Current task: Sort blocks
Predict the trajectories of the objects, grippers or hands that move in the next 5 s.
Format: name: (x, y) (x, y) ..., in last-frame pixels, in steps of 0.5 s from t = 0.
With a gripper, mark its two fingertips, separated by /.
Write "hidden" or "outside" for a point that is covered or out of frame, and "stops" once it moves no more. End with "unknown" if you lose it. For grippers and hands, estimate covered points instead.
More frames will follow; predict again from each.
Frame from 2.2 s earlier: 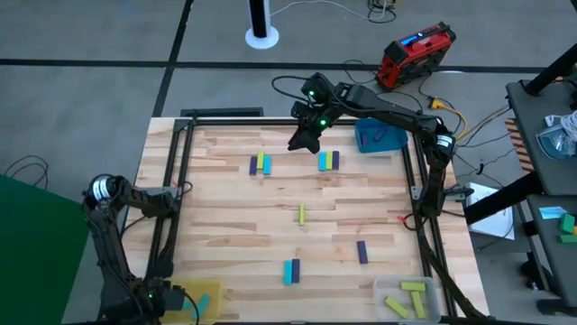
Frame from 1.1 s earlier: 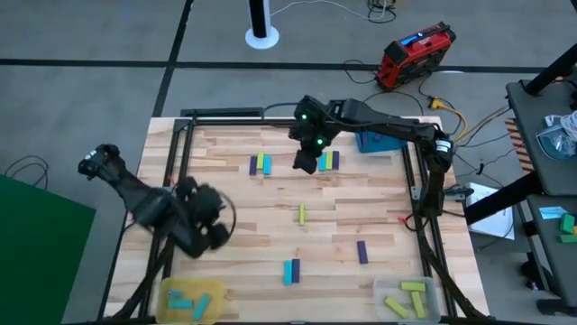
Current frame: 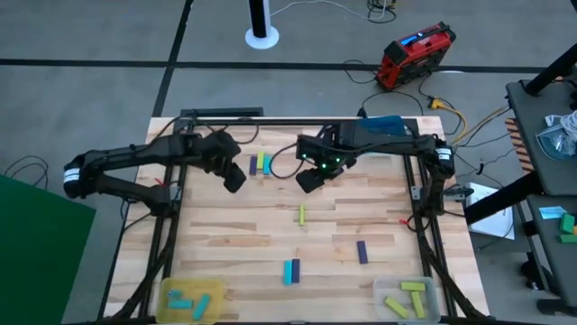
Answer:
lime green block: (301, 215) (301, 215) (301, 215) (301, 215) (301, 215) (301, 215) (307, 213) (321, 207) hidden hidden hidden
left gripper: (222, 174)/(225, 169) (219, 162)/(224, 158) (218, 159)/(224, 155) stops
right gripper: (305, 176)/(311, 183) (300, 187)/(309, 197) (295, 196)/(308, 204) (294, 204)/(308, 207) (293, 210)/(308, 210) (294, 213)/(306, 211) (302, 212)/(309, 208) (324, 208)/(331, 203) (365, 221)/(372, 218) (389, 253)/(395, 249) (398, 288)/(404, 283)

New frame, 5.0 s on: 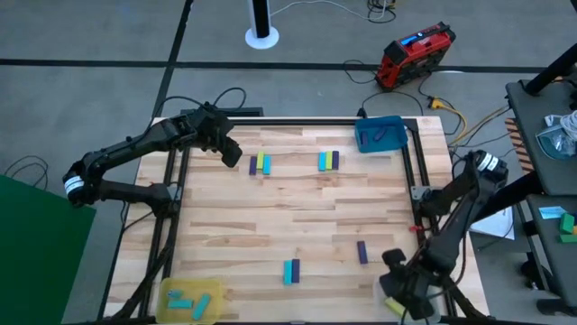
right gripper: (398, 288)/(404, 283) (394, 295)/(407, 288) (376, 245)/(387, 239) (348, 178)/(355, 181) (337, 150)/(341, 162) (337, 152)/(340, 167) (337, 156)/(341, 173) (338, 158)/(342, 175) (335, 152)/(338, 172) stops

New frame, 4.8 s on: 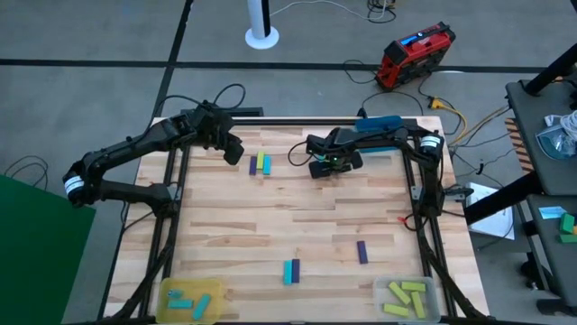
left gripper: (221, 153)/(226, 150) (221, 153)/(226, 150) (221, 153)/(226, 149) (221, 153)/(226, 149) (221, 153)/(226, 149) (221, 153)/(226, 149) (221, 153)/(226, 149) (221, 153)/(226, 149) (221, 153)/(226, 149) (223, 155)/(229, 148) (229, 162)/(235, 153)
right gripper: (334, 152)/(336, 172) (334, 153)/(335, 169) (335, 147)/(338, 164) (360, 130)/(363, 144) (377, 121)/(380, 137) (381, 122)/(384, 138) (381, 121)/(384, 140) (379, 116)/(383, 133) (371, 124)/(376, 140) (359, 138)/(367, 153) (354, 148)/(363, 161)

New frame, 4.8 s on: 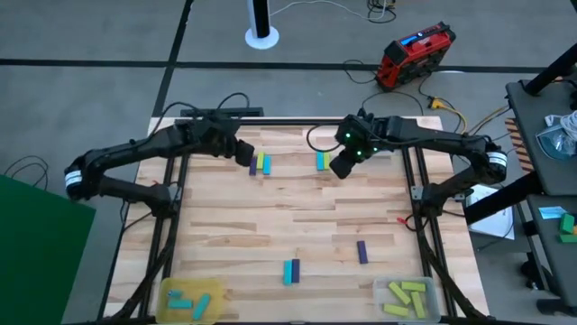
purple block: (253, 165) hidden hidden hidden hidden hidden hidden hidden hidden hidden (272, 160)
left gripper: (225, 157)/(231, 148) (234, 170)/(241, 159) (243, 184)/(251, 170) (252, 197)/(261, 181) (250, 188)/(258, 171) (248, 179)/(255, 161) (248, 175)/(255, 155) (250, 176)/(257, 157) (253, 174)/(256, 158) (258, 170)/(257, 161) (267, 167)/(263, 161)

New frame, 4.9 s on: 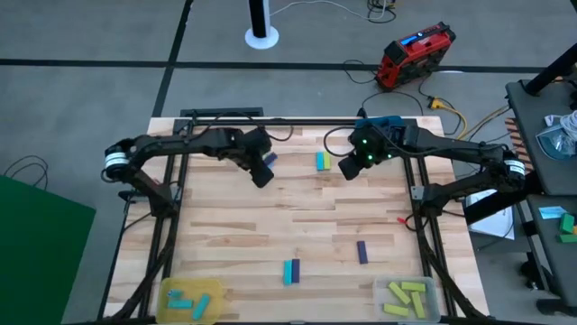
purple block: (268, 161) (290, 157) (304, 158) (313, 158) (316, 159) hidden hidden hidden hidden hidden hidden
left gripper: (262, 168)/(259, 162) (285, 163)/(283, 157) (300, 163)/(298, 156) (309, 163)/(307, 156) (312, 168)/(309, 152) (309, 170)/(306, 152) (304, 170)/(301, 154) (302, 171)/(300, 155) (302, 172)/(299, 155) (300, 174)/(297, 158) (298, 178)/(294, 162)
right gripper: (359, 152)/(369, 165) (336, 148)/(343, 163) (321, 150)/(326, 165) (318, 153)/(322, 164) (318, 155)/(321, 162) (335, 145)/(338, 151) (356, 133)/(360, 139) (378, 129)/(382, 135) (385, 134)/(388, 139) (385, 128)/(389, 135) (384, 119)/(390, 129)

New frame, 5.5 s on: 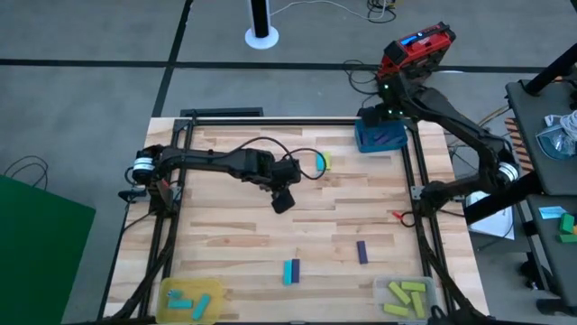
left gripper: (296, 181)/(290, 165) (293, 180)/(293, 165) (290, 179)/(296, 164) (279, 174)/(290, 161) (261, 162)/(275, 155) (259, 167)/(274, 163) (262, 170)/(276, 168) (265, 169)/(275, 171) stops
right gripper: (384, 111)/(390, 124) (380, 117)/(387, 130) (376, 123)/(384, 136) (374, 126)/(382, 140) stops

